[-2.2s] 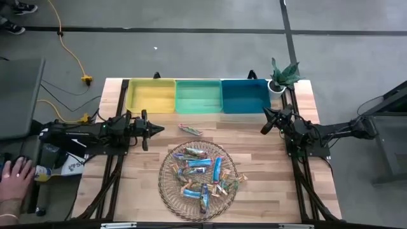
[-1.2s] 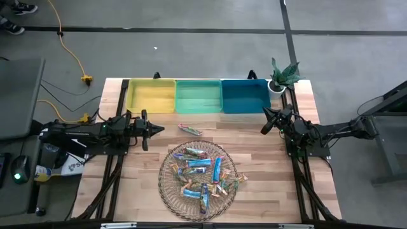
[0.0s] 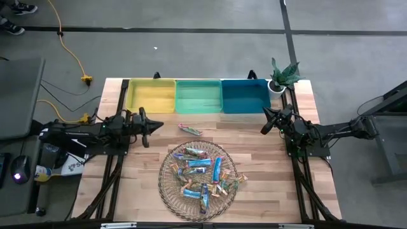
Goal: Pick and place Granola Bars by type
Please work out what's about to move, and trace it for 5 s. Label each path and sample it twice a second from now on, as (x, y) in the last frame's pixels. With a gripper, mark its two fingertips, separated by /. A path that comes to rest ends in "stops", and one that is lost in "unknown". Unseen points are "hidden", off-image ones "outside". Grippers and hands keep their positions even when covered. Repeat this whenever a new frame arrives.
robot's left gripper: (163, 123)/(163, 123) (157, 109)/(157, 110) (177, 105)/(179, 113) (185, 116)/(182, 125) (192, 121)/(189, 128) (197, 125)/(194, 132) (196, 127)/(193, 134) (196, 127)/(193, 133) (197, 125)/(194, 132) (198, 125)/(196, 132) (198, 128)/(197, 132)

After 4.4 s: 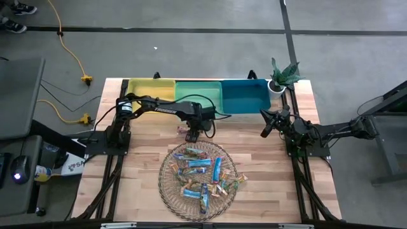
red and silver granola bar: (189, 130) (189, 130) (188, 130) (191, 124) (194, 109) (192, 90) (179, 80) (147, 55) (136, 58) (139, 78) (142, 87)
robot's left gripper: (199, 125)/(197, 132) (198, 128)/(197, 133) (195, 128)/(195, 132) (202, 123)/(201, 127) (203, 103)/(202, 107) (196, 76)/(196, 82) (190, 74)/(190, 80) (149, 42)/(154, 45) (127, 50)/(133, 51) (137, 66)/(142, 67) (140, 75)/(145, 76)

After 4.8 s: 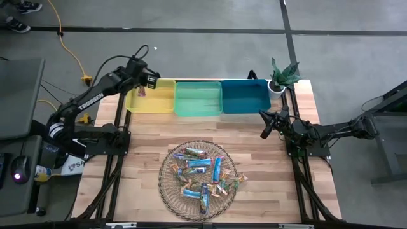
red and silver granola bar: (141, 86) (143, 89) (144, 93) (146, 96) (154, 97) (154, 97) hidden hidden (154, 97) stops
robot's left gripper: (139, 74)/(144, 75) (141, 79)/(145, 80) (142, 85)/(146, 86) (143, 88)/(148, 90) (141, 87)/(150, 91) (156, 83)/(164, 89) (175, 106)/(174, 112) (185, 114)/(185, 125) (193, 118)/(192, 131) (199, 133)/(198, 145) (205, 141)/(203, 153)

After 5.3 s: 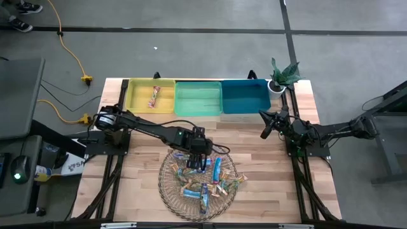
red and silver granola bar: hidden hidden hidden hidden hidden hidden hidden hidden (209, 104) (185, 95) (166, 90)
robot's left gripper: (205, 143)/(202, 155) (204, 143)/(201, 154) (204, 145)/(202, 156) (204, 148)/(202, 158) (203, 151)/(202, 156) (202, 146)/(202, 150) (217, 142)/(216, 146) (222, 125)/(222, 129) (214, 102)/(213, 106) (191, 87)/(191, 90) (157, 76)/(160, 79)

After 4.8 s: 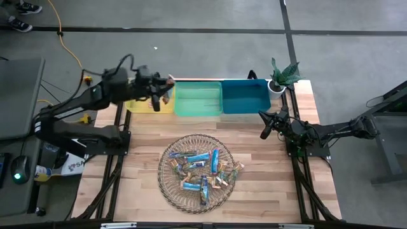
red and silver granola bar: (169, 90) (161, 90) (154, 90) (147, 89) (142, 89) (144, 91) (148, 93) (150, 94) (151, 94) hidden hidden
robot's left gripper: (172, 79)/(173, 82) (149, 73)/(152, 75) (139, 74)/(143, 75) (135, 74)/(138, 75) (140, 79)/(143, 80) (143, 84)/(146, 85) (143, 84)/(148, 85) (144, 85)/(149, 87) (166, 79)/(170, 82) (179, 100)/(180, 104) (186, 127)/(186, 134)

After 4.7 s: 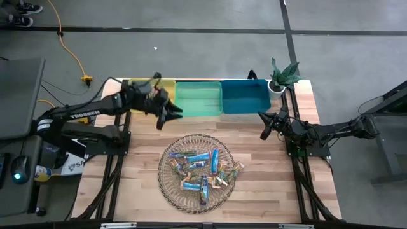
robot's left gripper: (183, 112)/(183, 117) (182, 134)/(182, 140) (174, 148)/(174, 155) (177, 152)/(177, 158) (180, 148)/(179, 155) (181, 147)/(180, 157) (182, 151)/(180, 158) (181, 152)/(180, 156) (178, 147)/(178, 150) stops

